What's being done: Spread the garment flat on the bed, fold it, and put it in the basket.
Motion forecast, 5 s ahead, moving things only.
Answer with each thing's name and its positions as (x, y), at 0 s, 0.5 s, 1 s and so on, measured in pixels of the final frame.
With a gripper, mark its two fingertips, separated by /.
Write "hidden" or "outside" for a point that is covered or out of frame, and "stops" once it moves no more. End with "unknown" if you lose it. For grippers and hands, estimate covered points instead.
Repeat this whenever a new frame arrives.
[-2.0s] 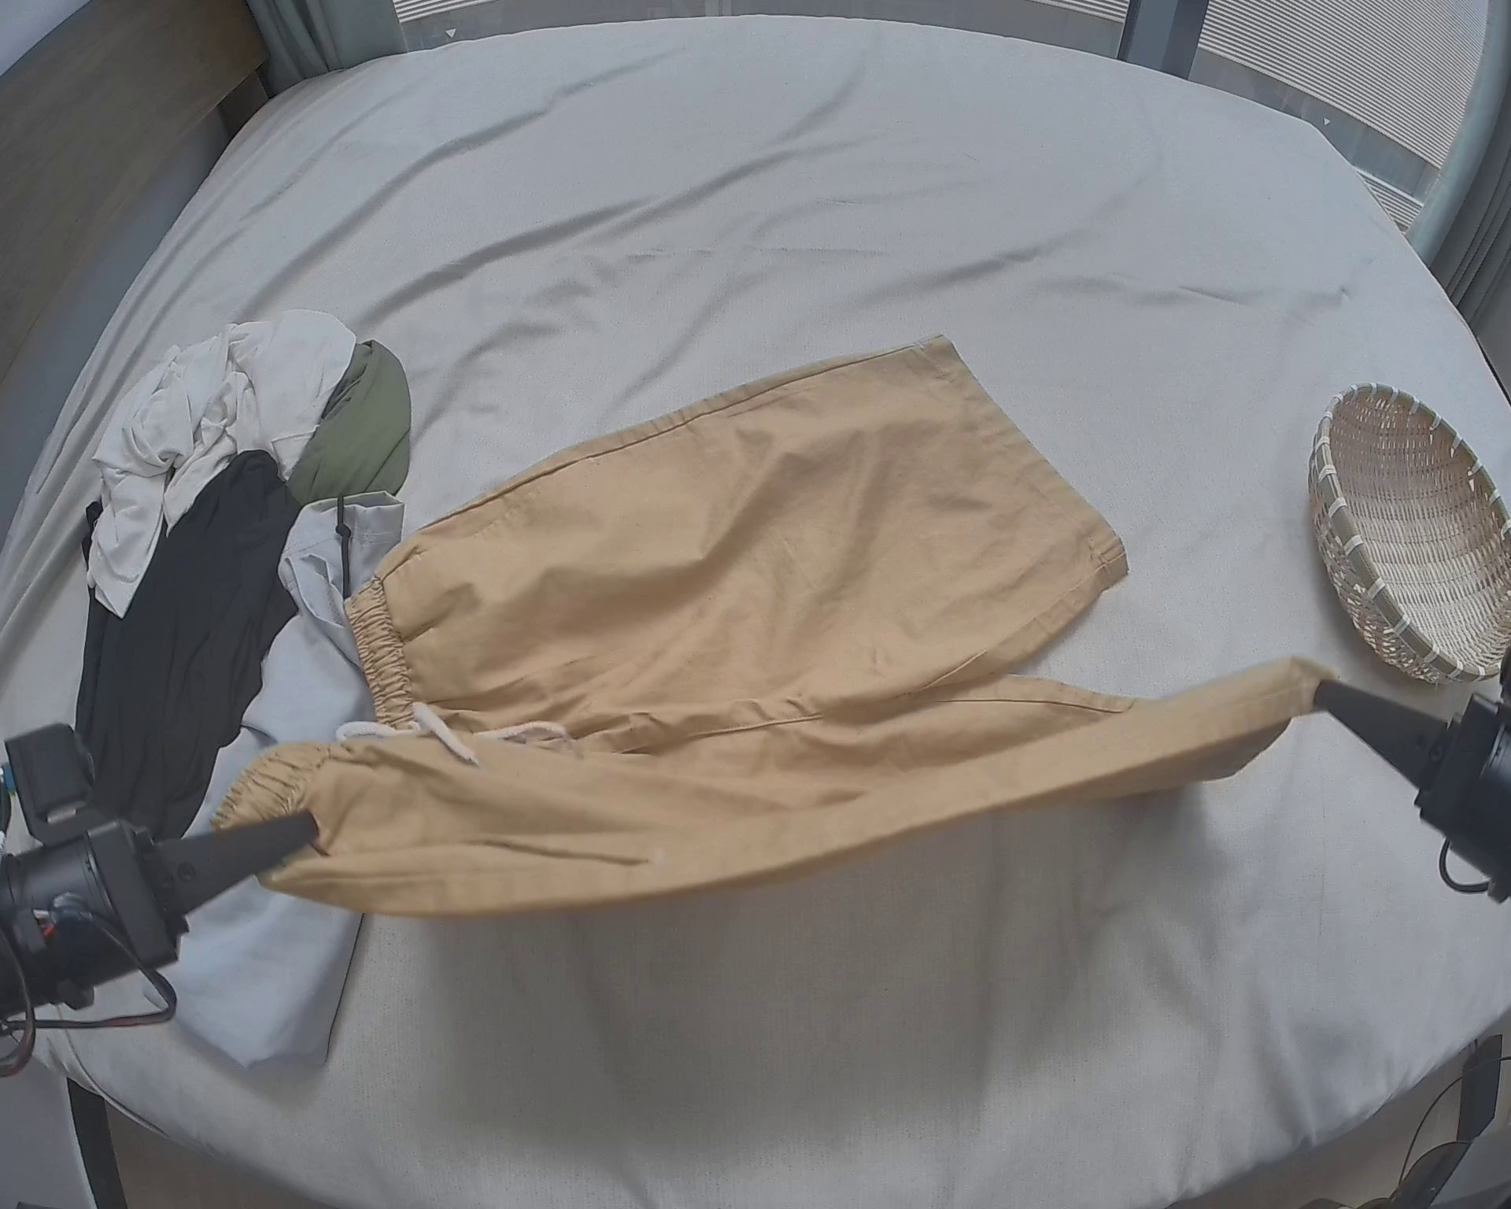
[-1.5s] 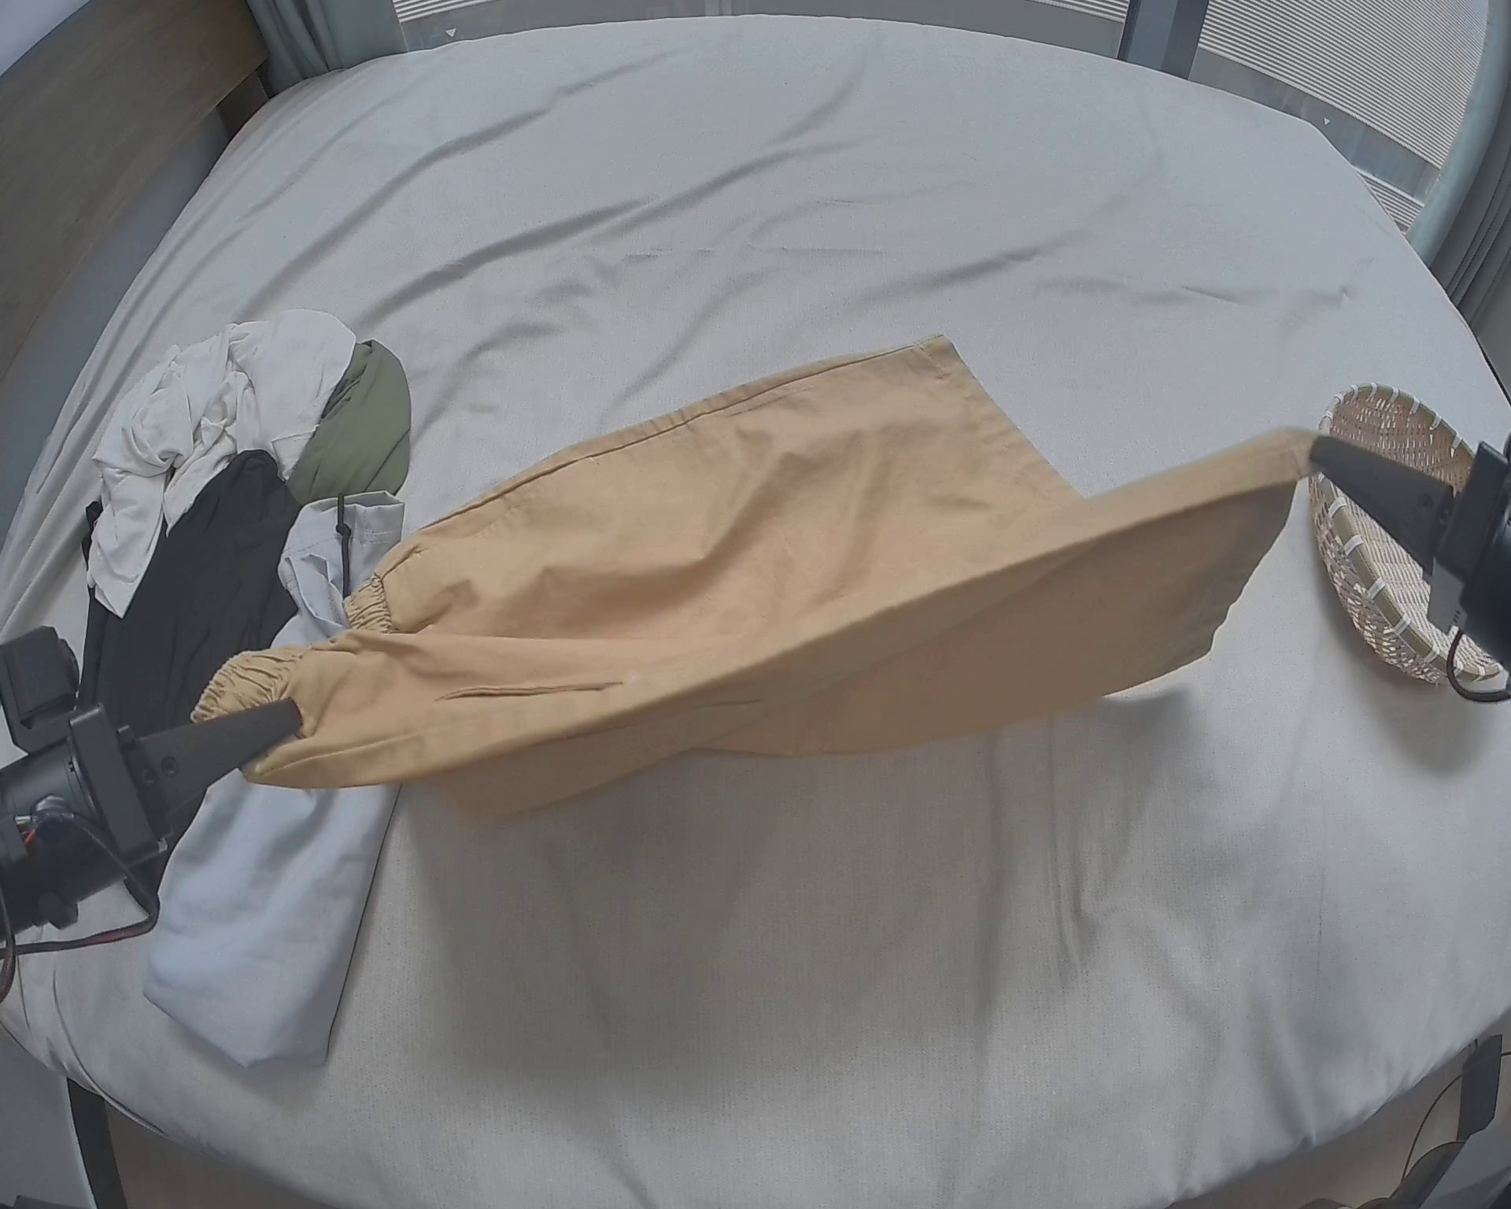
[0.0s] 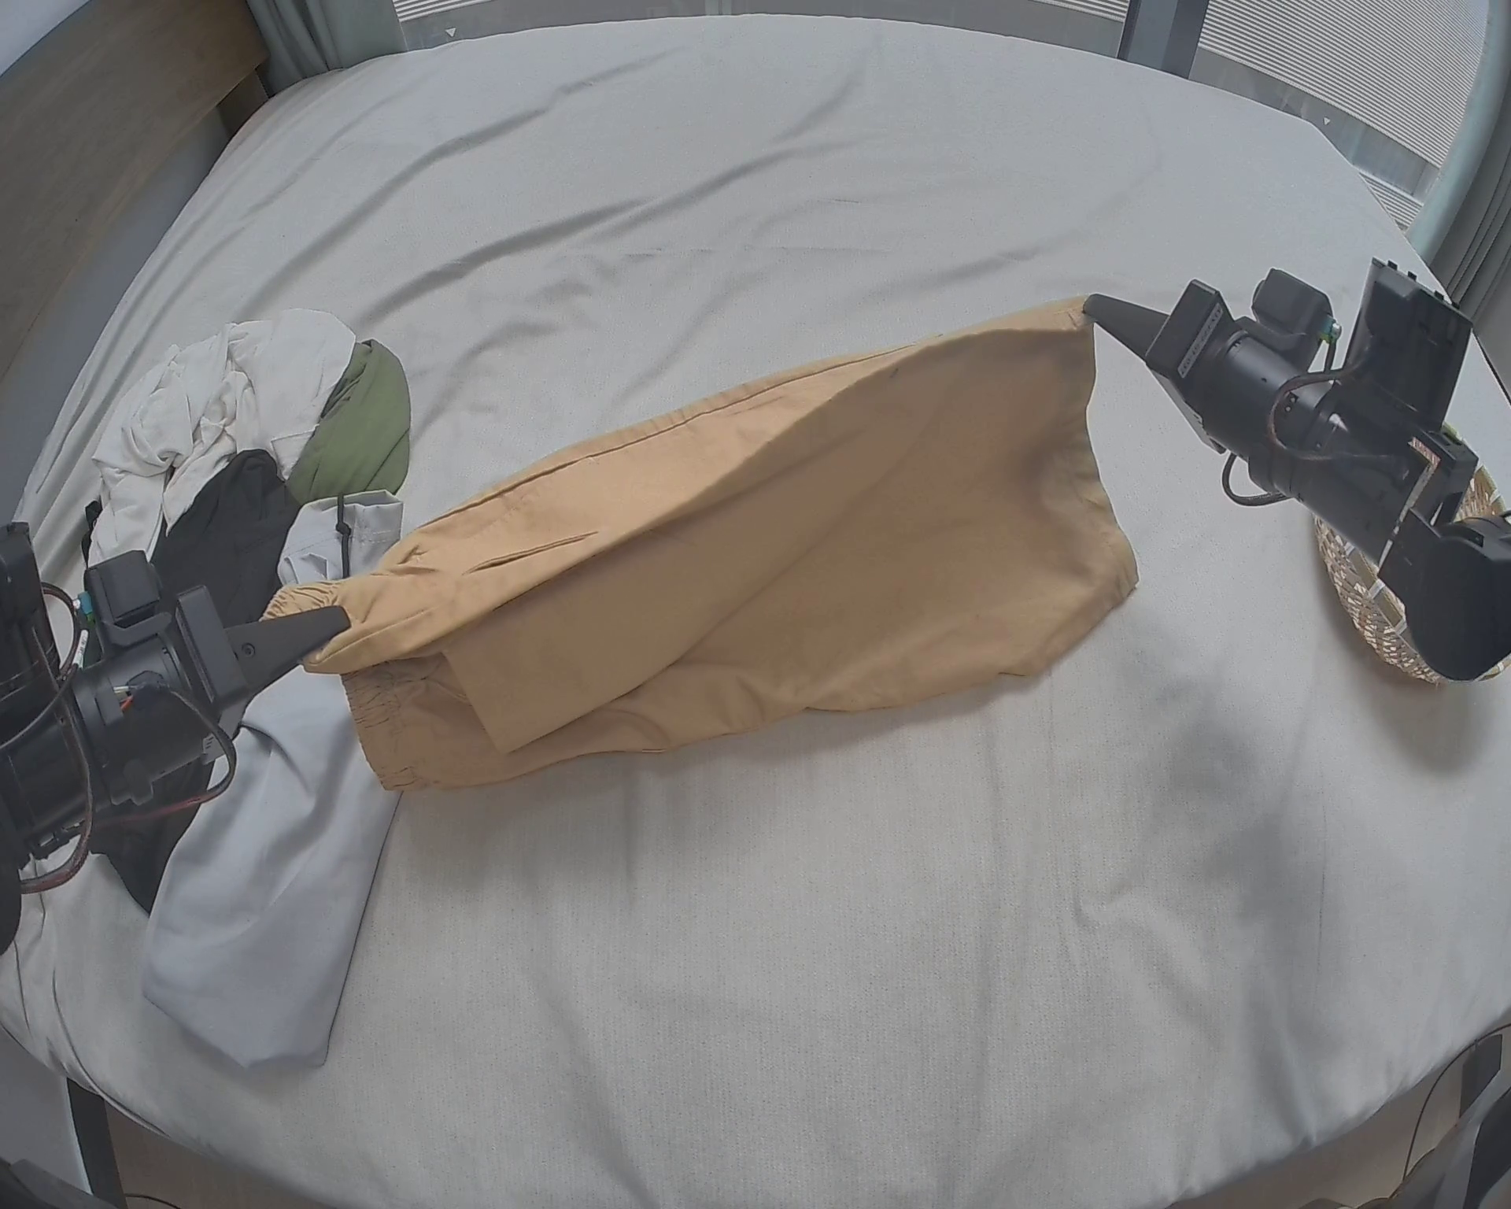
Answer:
tan shorts: (744, 562) (739, 571) (734, 571) (728, 571) (727, 571) (727, 571) (730, 571) (741, 579) (841, 632) (920, 671) (941, 683)
robot's left gripper: (335, 621)/(339, 615) (327, 630)/(367, 559) (309, 626)/(354, 538) (294, 693)/(325, 616) (294, 718)/(320, 649) (300, 724)/(327, 657) (320, 737)/(353, 671) (321, 736)/(355, 670) (326, 743)/(361, 679) (395, 815)/(441, 772) (454, 842)/(510, 807)
robot's right gripper: (1092, 288)/(1097, 293) (1056, 273)/(1087, 306) (1070, 361)/(1141, 432) (1113, 504)/(1172, 570) (1067, 566)/(1131, 622) (1004, 531)/(1065, 587) (1019, 546)/(1034, 561) (1072, 577)/(1075, 581) (1212, 626)/(1214, 629) (1289, 682)/(1292, 685) (1275, 700)/(1320, 737)

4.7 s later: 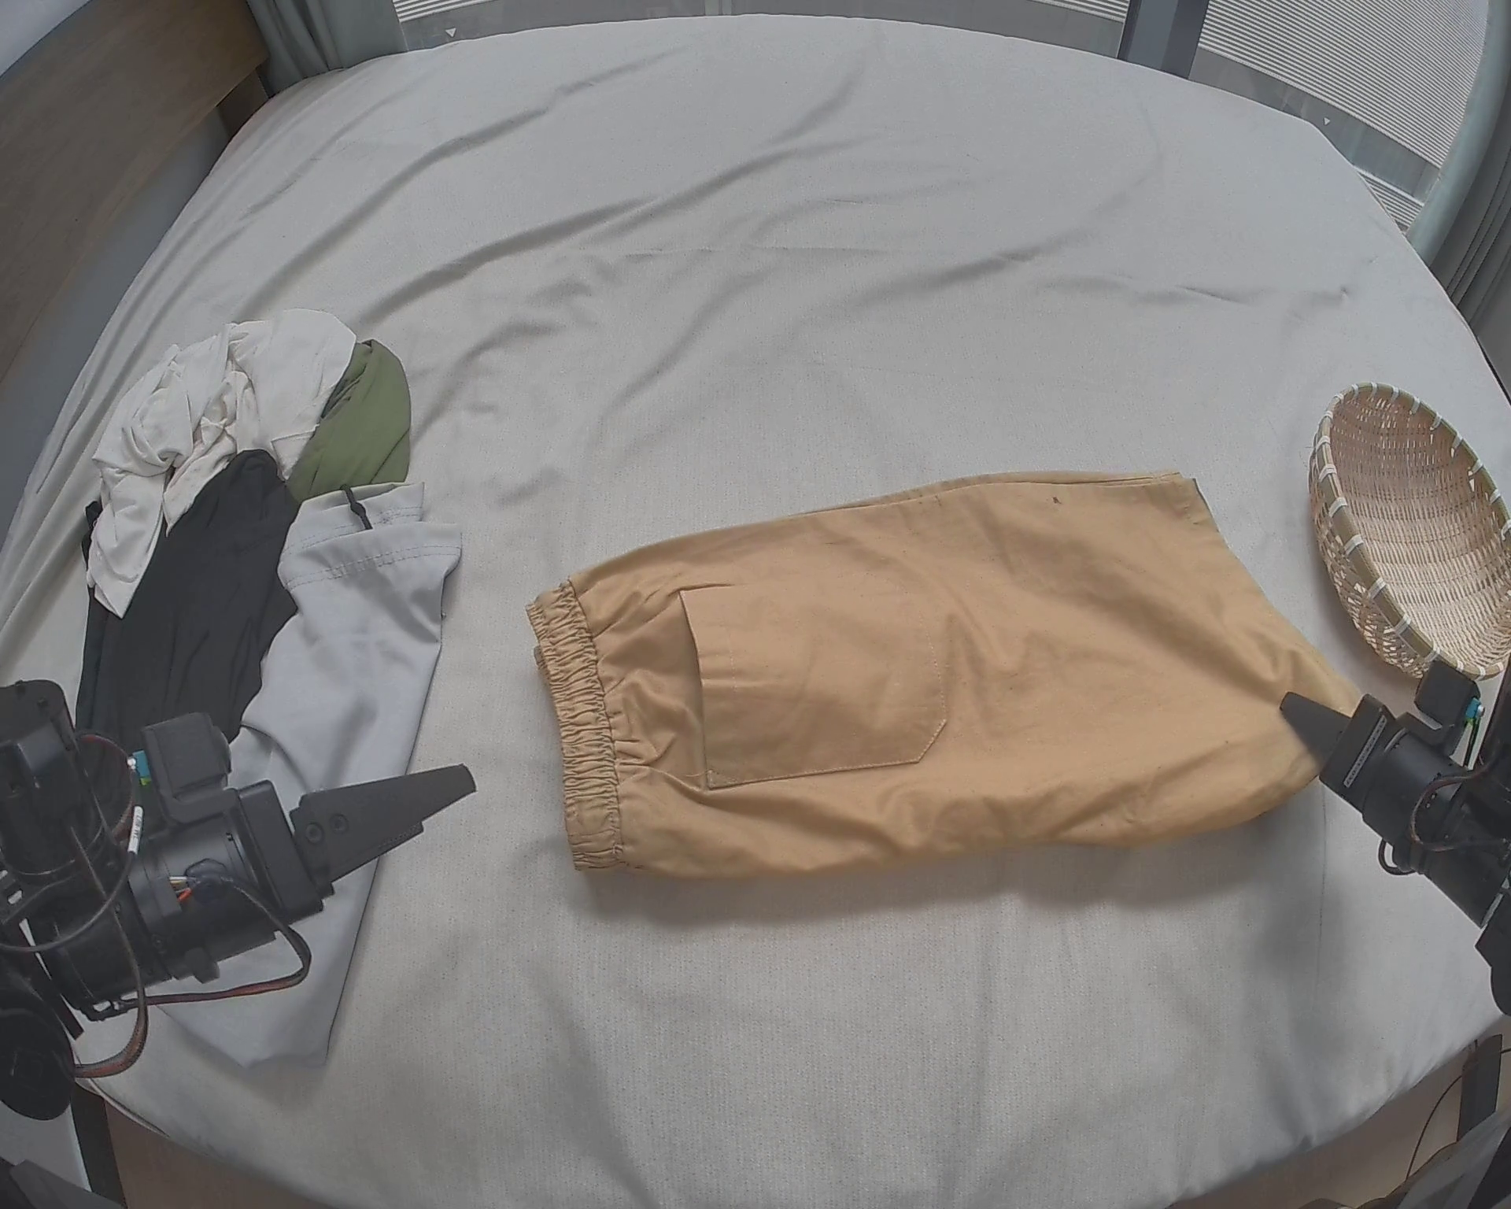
tan shorts: (942, 682) (941, 684) (940, 685) (940, 685) (940, 685) (918, 691) (891, 698) (806, 740) (704, 774) (663, 777) (668, 782)
robot's left gripper: (420, 817)/(470, 780) (466, 844)/(524, 811) (497, 796)/(561, 759) (533, 771)/(604, 735) (589, 753)/(667, 717) (621, 742)/(692, 708) (606, 727)/(615, 720) (452, 767)/(458, 758) (304, 746)/(308, 737) stops
robot's right gripper: (1296, 693)/(1299, 695) (1277, 705)/(1332, 751) (1326, 707)/(1373, 753) (1339, 646)/(1383, 697) (1353, 629)/(1393, 682) (1363, 640)/(1401, 691) (1360, 648)/(1399, 698) (1351, 661)/(1390, 709) (1339, 667)/(1381, 715) (1334, 677)/(1378, 724) (1329, 680)/(1372, 726)

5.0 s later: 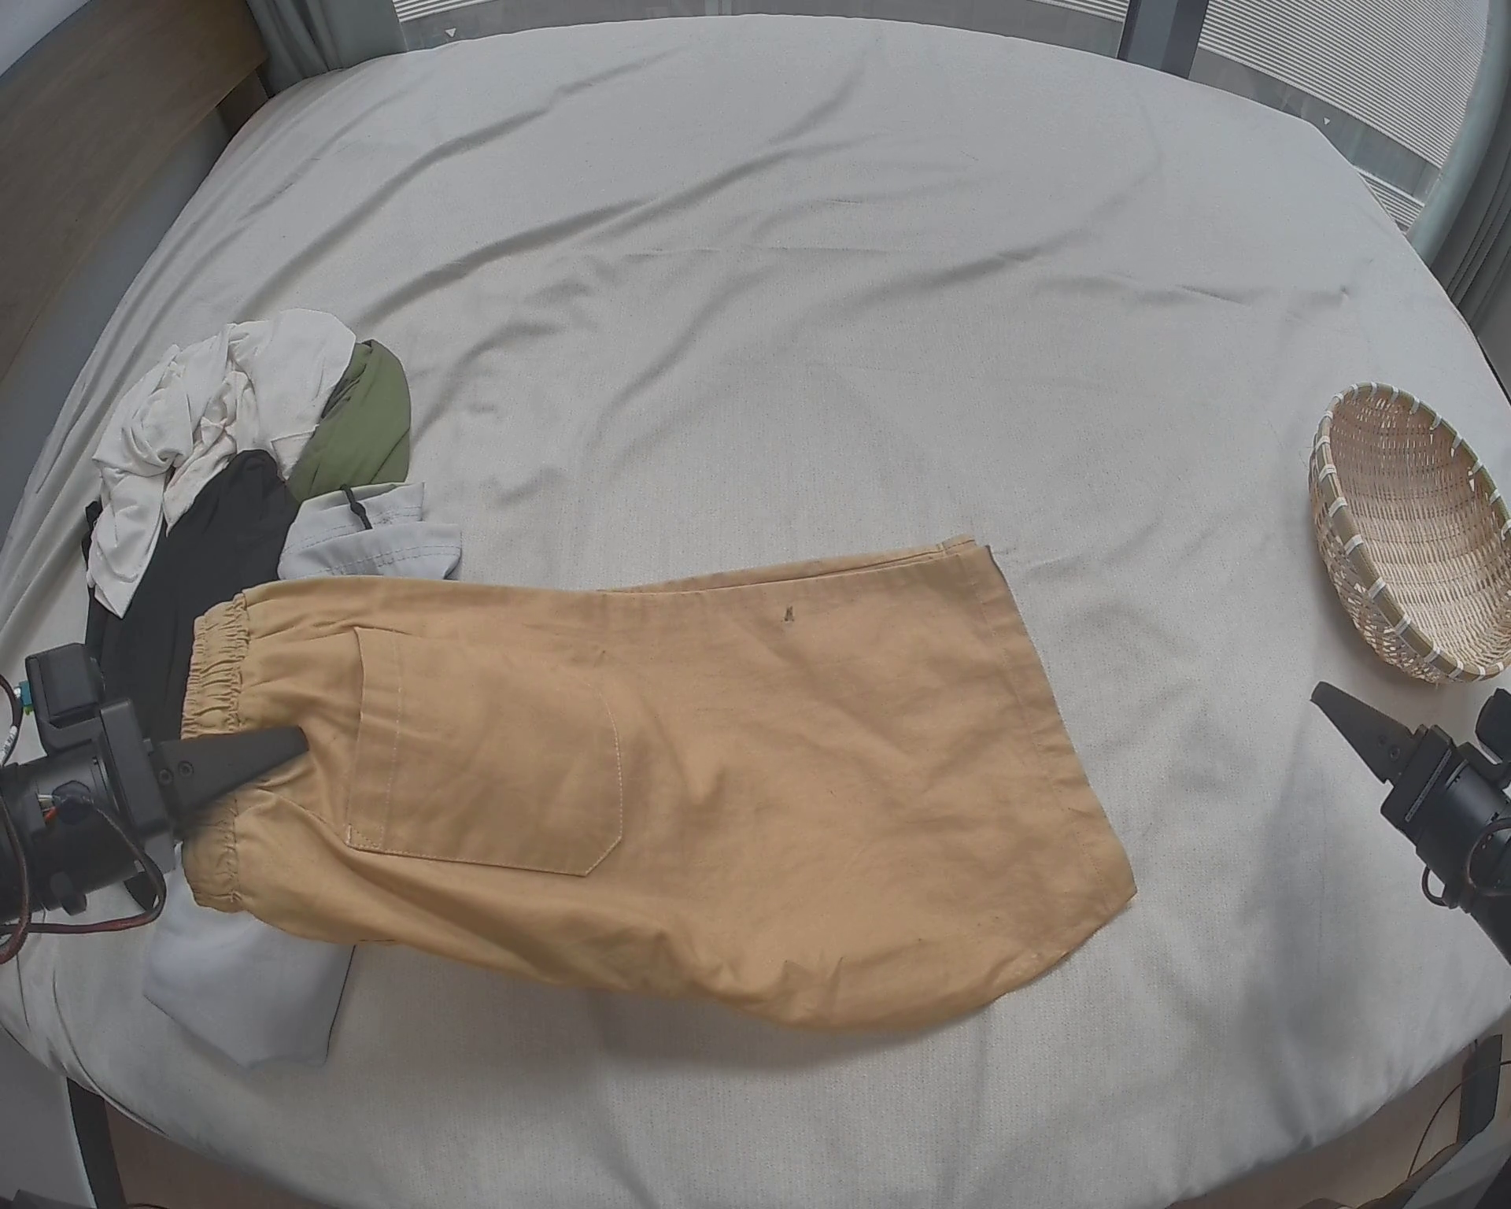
tan shorts: (668, 782) (678, 785) (699, 777) (751, 756) (824, 753) (870, 770) (881, 786) stops
robot's left gripper: (293, 744)/(297, 736) (305, 763)/(310, 757) (406, 726)/(415, 722) (603, 649)/(616, 645) (800, 660)/(818, 657) (912, 717)/(932, 716) (899, 730)/(1050, 723) (916, 729)/(1071, 722) (633, 731)/(751, 713) (371, 778)/(429, 759) (313, 786)/(354, 768)
robot's right gripper: (1329, 680)/(1372, 726) (1328, 689)/(1371, 734) (1314, 681)/(1359, 727) (1288, 692)/(1335, 735) (1269, 700)/(1318, 740) (1271, 693)/(1318, 732) (1266, 705)/(1312, 744) (1242, 739)/(1291, 772) (1156, 777)/(1208, 807) (1082, 824)/(1145, 844) (1036, 841)/(1100, 863)

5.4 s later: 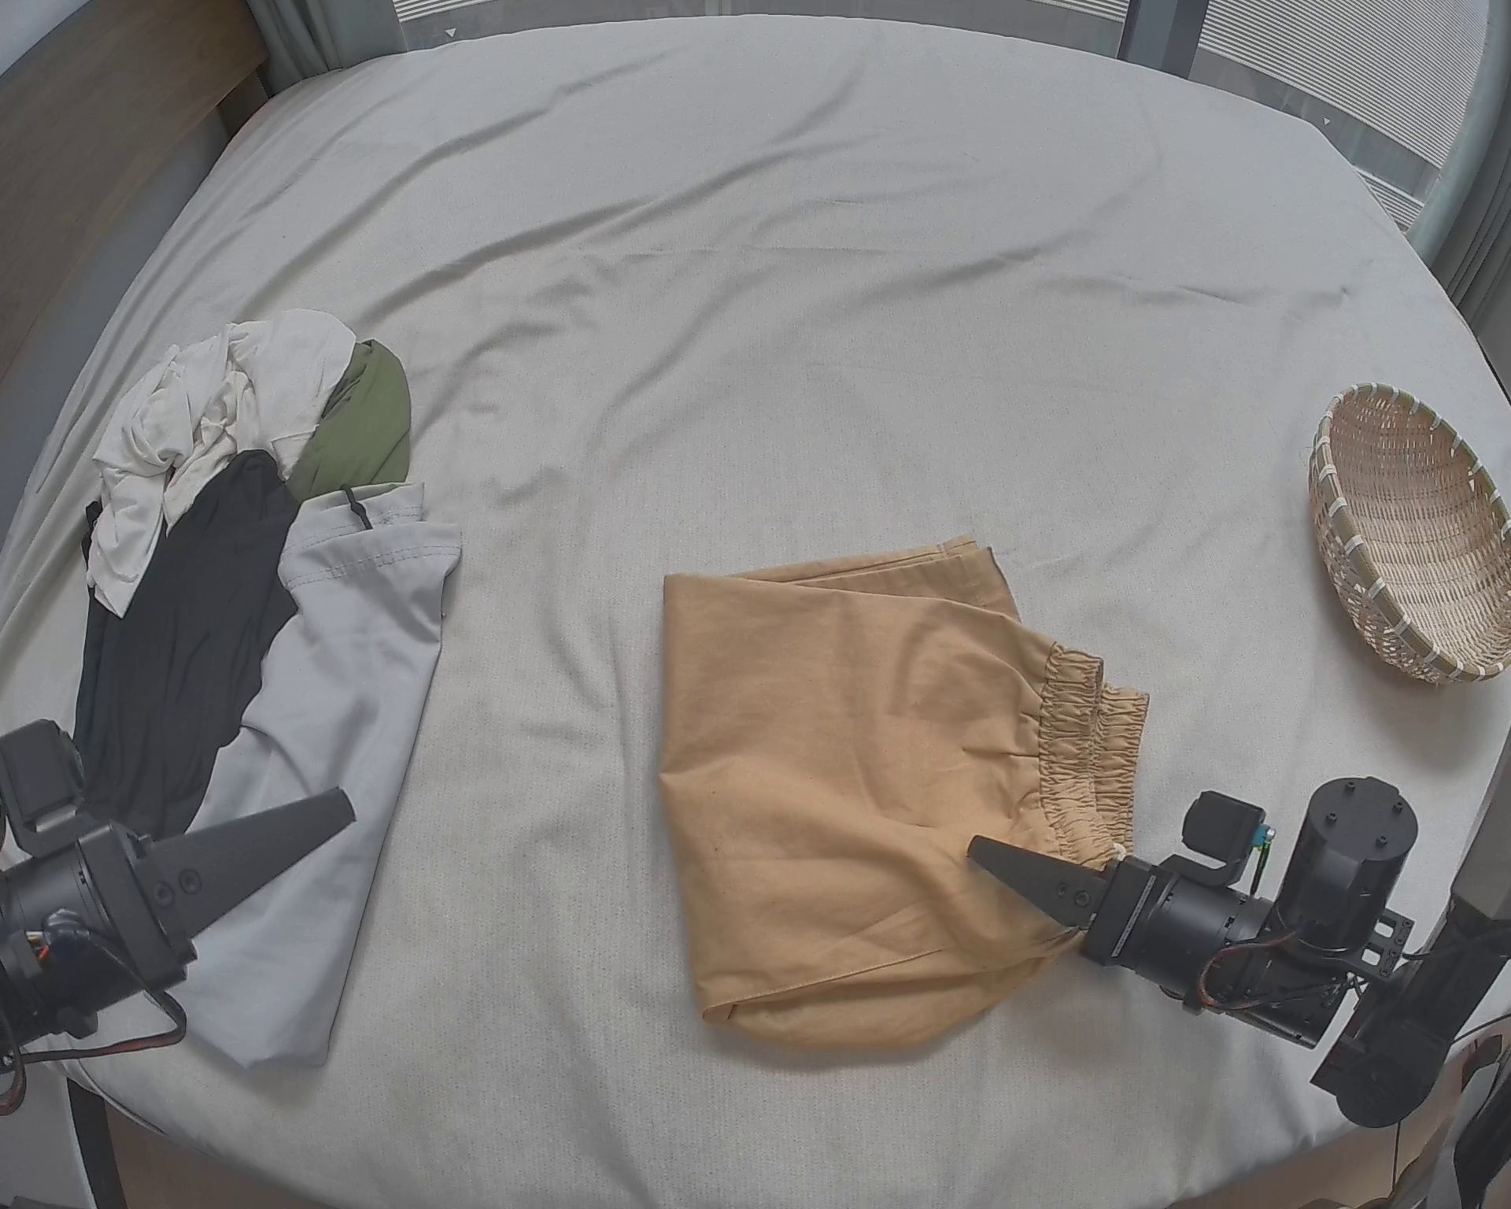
tan shorts: (885, 793) (894, 787) (963, 711) (1073, 589) (1184, 467) (1330, 367) (1437, 332) (1466, 349) (1466, 393) (1453, 478) (1446, 493)
robot's left gripper: (296, 821)/(337, 809) (297, 833)/(338, 824) (301, 845)/(339, 838) (304, 871)/(344, 871) (306, 873)/(345, 875) (310, 885)/(351, 890) (312, 888)/(352, 895) (313, 888)/(352, 896) (310, 877)/(346, 887) (311, 880)/(345, 892) (303, 880)/(326, 892)
robot's right gripper: (977, 836)/(1044, 854) (1012, 840)/(1023, 843) (1120, 762)/(1122, 763) (1166, 586)/(1168, 590) (1308, 321)/(1310, 338) (1443, 221)/(1448, 239) (1509, 233)/outside outside outside (1504, 435)/(1509, 447) (1468, 478)/(1501, 535)

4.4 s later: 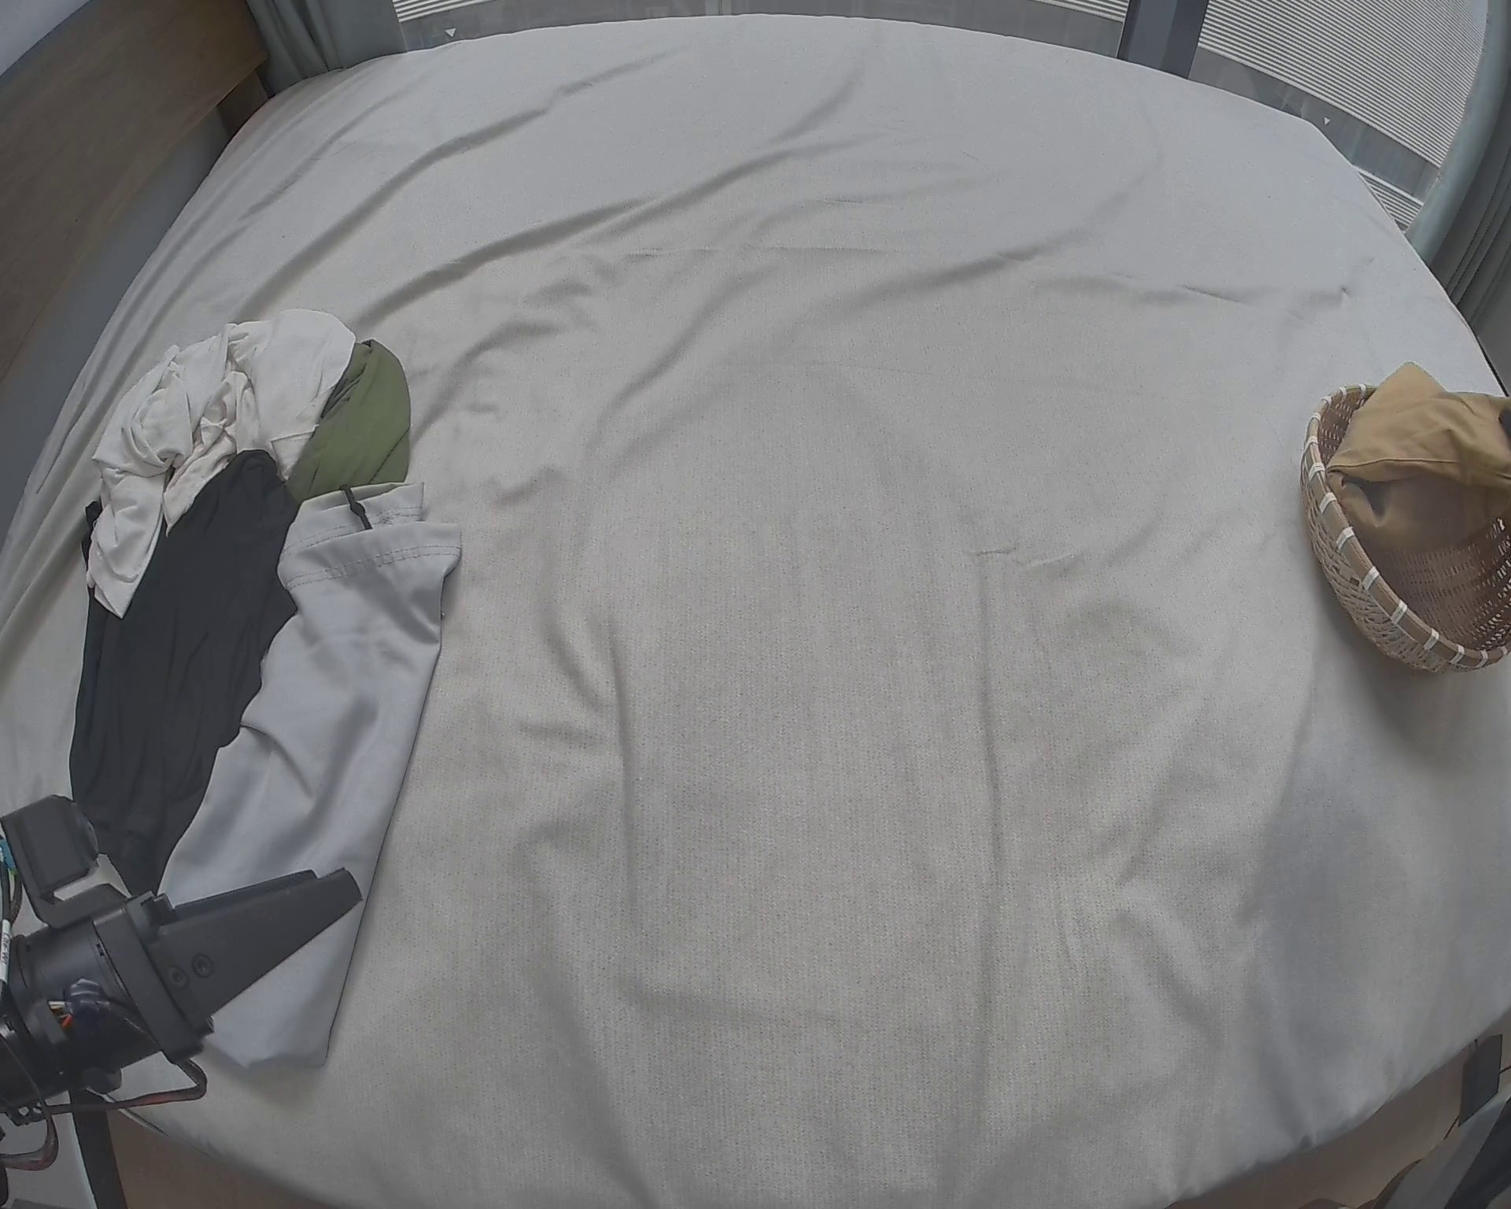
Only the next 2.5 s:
tan shorts: (1454, 475) (1447, 490) (1440, 505) (1454, 555) (1443, 546) (1440, 546)
wicker basket: (1412, 527) (1412, 528) (1412, 529) (1436, 551) (1426, 543) (1424, 543)
robot's left gripper: (311, 877)/(345, 888) (305, 883)/(331, 894) (294, 884)/(302, 904) (226, 975)/(168, 1095) (157, 1049)/(132, 1191) (149, 1040)/(220, 1129)
robot's right gripper: (1507, 414)/outside (1469, 492)/(1493, 534) (1478, 458)/outside outside (1482, 1009)/outside (1450, 981)/outside

